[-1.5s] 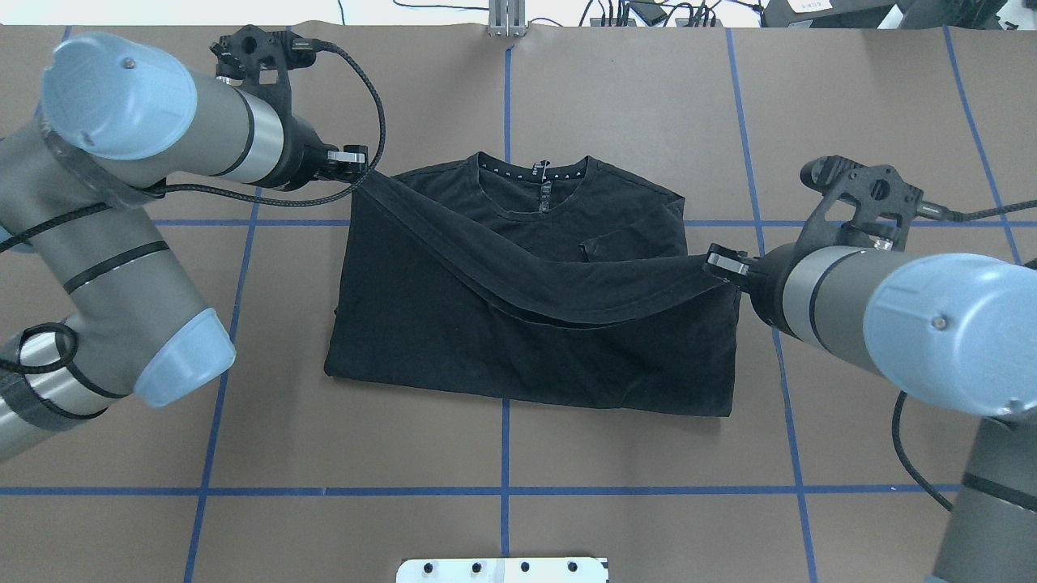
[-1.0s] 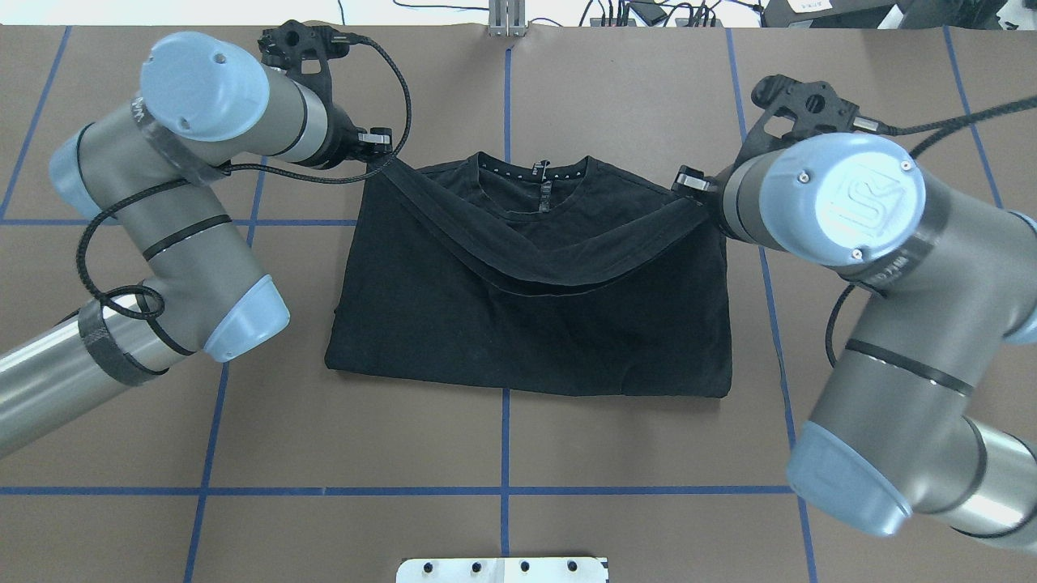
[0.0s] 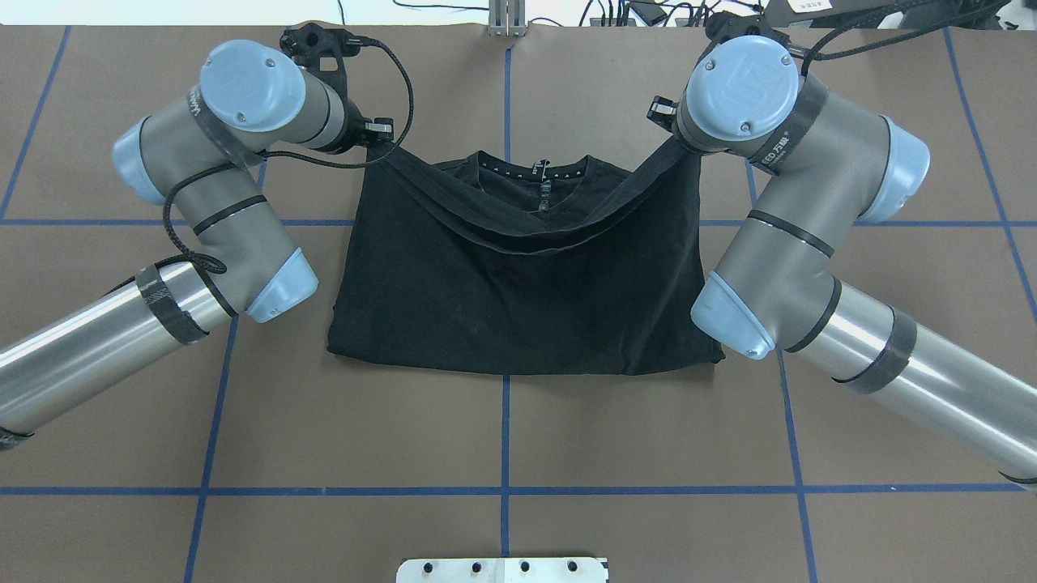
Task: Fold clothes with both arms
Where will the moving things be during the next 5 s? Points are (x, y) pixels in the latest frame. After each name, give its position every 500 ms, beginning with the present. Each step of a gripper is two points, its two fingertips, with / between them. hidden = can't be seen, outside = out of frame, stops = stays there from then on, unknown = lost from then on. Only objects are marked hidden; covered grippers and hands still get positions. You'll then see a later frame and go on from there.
black t-shirt: (528, 267) (527, 262) (525, 257) (520, 248) stops
robot's left gripper: (369, 139)/(369, 139) (373, 140)/(373, 140) (372, 141)/(372, 141) (362, 122)/(362, 122) (358, 114)/(358, 114) (359, 111)/(369, 114) (317, 131)/(363, 152) (282, 192)/(331, 213) (308, 270)/(354, 286) (315, 283)/(353, 296) (330, 286)/(347, 292)
robot's right gripper: (690, 135)/(692, 136) (697, 145)/(699, 145) (705, 151)/(707, 151) (713, 153)/(715, 153) (719, 158)/(721, 158) (711, 158)/(726, 160) (693, 150)/(751, 156) (697, 155)/(762, 162) stops

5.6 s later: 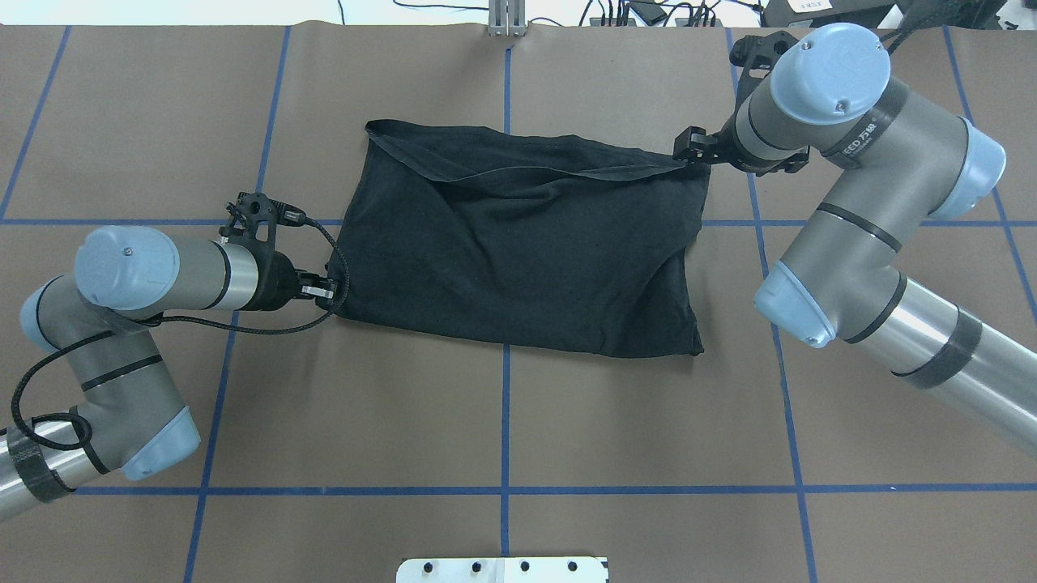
black t-shirt: (520, 241) (482, 222) (445, 203) (424, 187) stops
robot's left gripper: (339, 286)/(340, 286) (289, 230)/(290, 231) (261, 125)/(262, 125) (272, 74)/(273, 75) (247, 53)/(277, 68) (199, 80)/(246, 102) (187, 97)/(236, 112) (182, 103)/(231, 116) stops
robot's right gripper: (690, 163)/(754, 170) (670, 175)/(735, 181) (658, 181)/(722, 186) (651, 186)/(715, 191) (615, 171)/(679, 175) (515, 124)/(572, 136) (483, 123)/(533, 136) (499, 150)/(544, 161) (503, 157)/(546, 166) (505, 164)/(536, 171) (518, 167)/(522, 168)

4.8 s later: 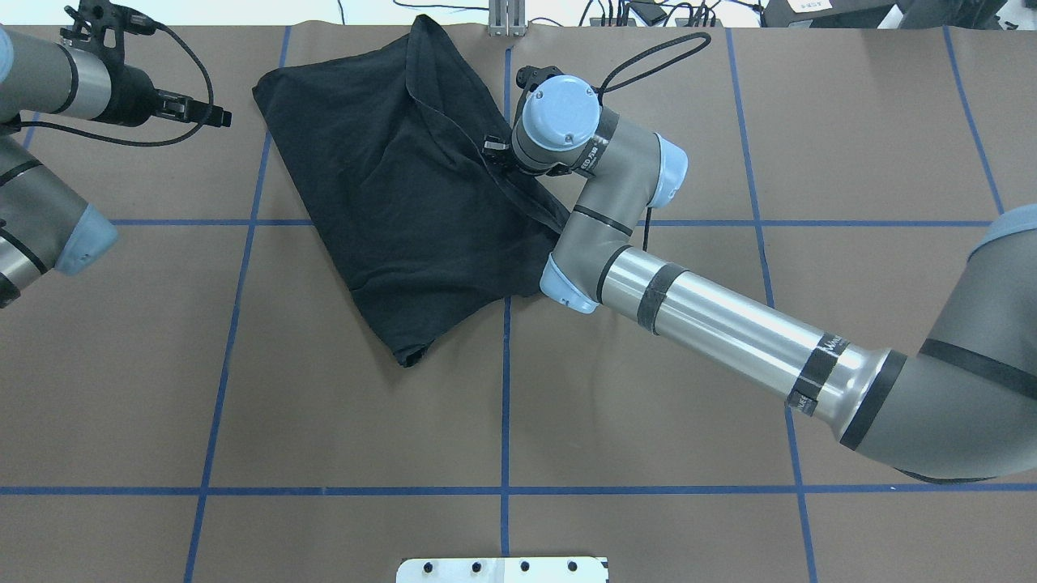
black t-shirt: (418, 185) (425, 186) (470, 205) (517, 235) (527, 247) stops
robot's left gripper: (179, 107)/(229, 120) (179, 107)/(229, 120) (182, 110)/(231, 123) (195, 119)/(243, 132) (203, 125)/(251, 138) (206, 128)/(253, 140) stops
robot's right gripper: (508, 165)/(530, 170) (520, 167)/(521, 167) (577, 194)/(578, 194) (611, 254)/(612, 254) (625, 277)/(626, 277) (621, 266)/(637, 269) (571, 297)/(635, 300) (566, 352)/(629, 346) (597, 373)/(630, 366) (616, 378)/(630, 374) (618, 381)/(633, 377)

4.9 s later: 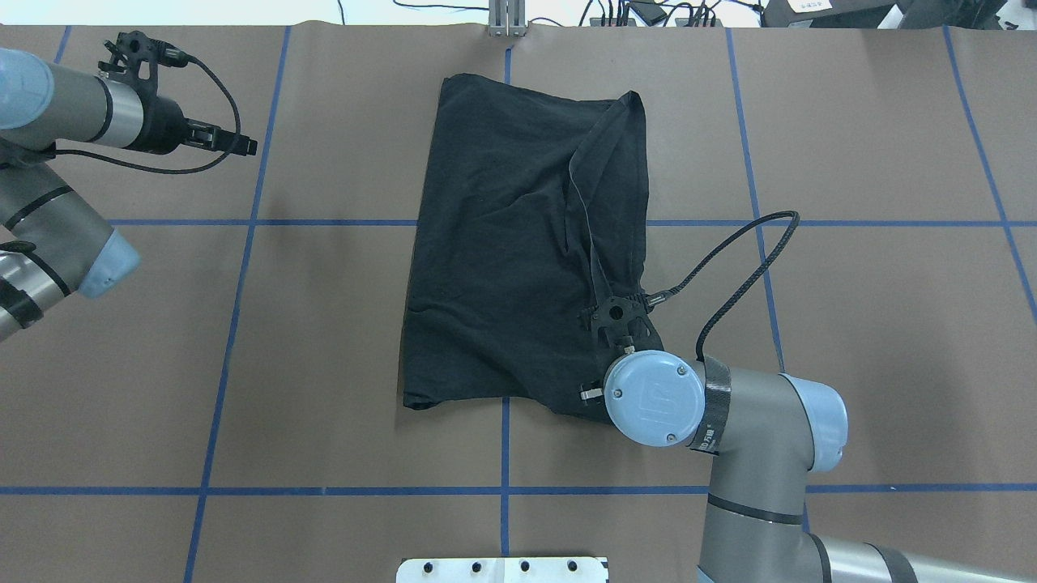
black t-shirt: (531, 253) (531, 253) (537, 256) (544, 260) (548, 263) stops
robot's left gripper: (208, 135)/(255, 148) (208, 136)/(255, 149) (208, 137)/(255, 150) (209, 137)/(256, 150) (211, 137)/(257, 150) (215, 134)/(262, 146) (275, 160)/(321, 165) (344, 249)/(393, 244) (382, 362)/(435, 353) (408, 424)/(455, 414) (429, 435)/(458, 429)
robot's right gripper: (618, 381)/(633, 376) (621, 383)/(628, 381) (630, 379)/(630, 379) (678, 393)/(678, 393) (681, 416)/(681, 416) (657, 412)/(689, 406) (631, 350)/(700, 344) (630, 318)/(700, 318) (646, 320)/(717, 320) stops

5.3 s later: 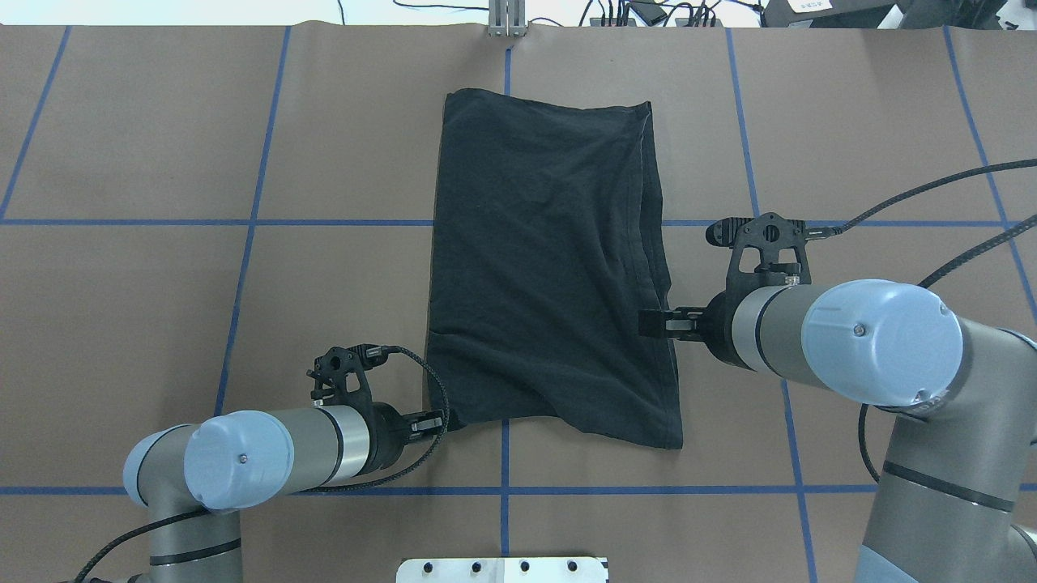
robot's left gripper: (429, 427)/(458, 421) (425, 418)/(460, 408) (427, 416)/(461, 399) (431, 414)/(458, 398) (438, 411)/(453, 402) (446, 407)/(446, 406) stops
robot's right gripper: (652, 321)/(723, 321) (652, 321)/(722, 321) (651, 320)/(722, 321) (651, 320)/(721, 321) (651, 320)/(721, 321) (646, 320)/(714, 331) (615, 343)/(669, 368) (603, 374)/(655, 398) (598, 376)/(645, 399) (592, 372)/(636, 396) (599, 377)/(610, 384)

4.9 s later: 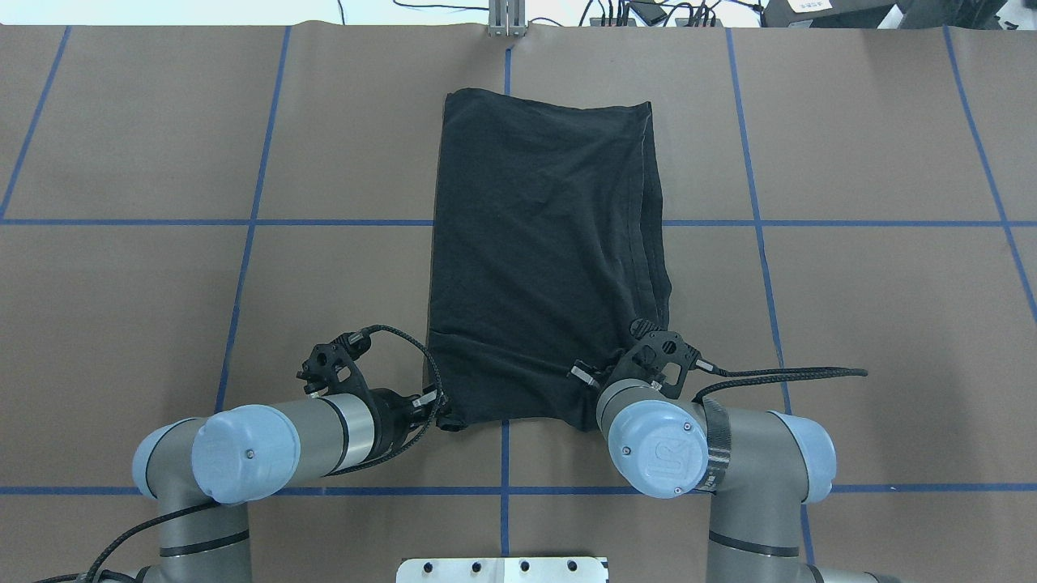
black t-shirt: (549, 264) (549, 264) (551, 296) (559, 366) (566, 367) (572, 368) (572, 356) (572, 350) (574, 341) (576, 332) (578, 323)
robot's left gripper: (447, 405)/(448, 404) (449, 404)/(450, 404) (453, 410)/(454, 410) (430, 472)/(431, 472) (438, 473)/(439, 472) (462, 397)/(463, 396) (459, 327)/(460, 326) (485, 278)/(486, 277) (481, 261)/(482, 260) (493, 254)/(494, 253) (486, 245)/(488, 244)
robot's right gripper: (597, 376)/(613, 385) (597, 372)/(603, 375) (594, 385)/(601, 388) (623, 509)/(631, 513) (634, 507)/(642, 512) (626, 429)/(633, 434) (602, 354)/(608, 359) (621, 314)/(627, 318) (611, 276)/(616, 281) (618, 257)/(623, 261) (621, 235)/(629, 240)

